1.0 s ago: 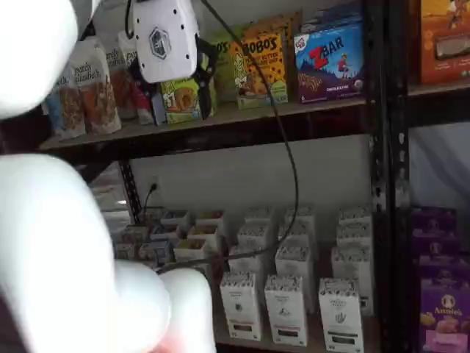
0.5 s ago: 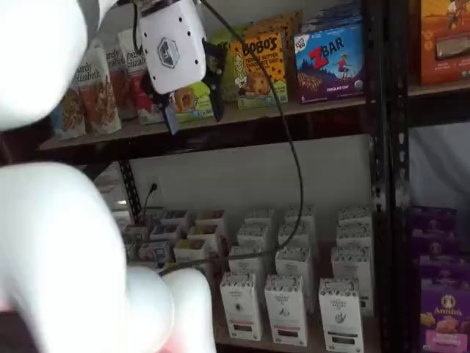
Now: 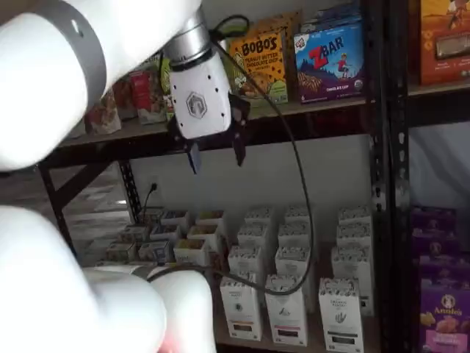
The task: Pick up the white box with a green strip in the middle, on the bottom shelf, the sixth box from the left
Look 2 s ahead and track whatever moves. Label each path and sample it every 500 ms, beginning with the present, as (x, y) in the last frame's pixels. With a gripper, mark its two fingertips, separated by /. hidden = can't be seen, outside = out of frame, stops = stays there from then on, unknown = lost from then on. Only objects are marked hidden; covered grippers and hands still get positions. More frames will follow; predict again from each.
gripper: (200, 162)/(240, 155) (217, 214)/(254, 210) (232, 256)/(267, 253) (241, 275)/(274, 272) (261, 284)/(292, 280)

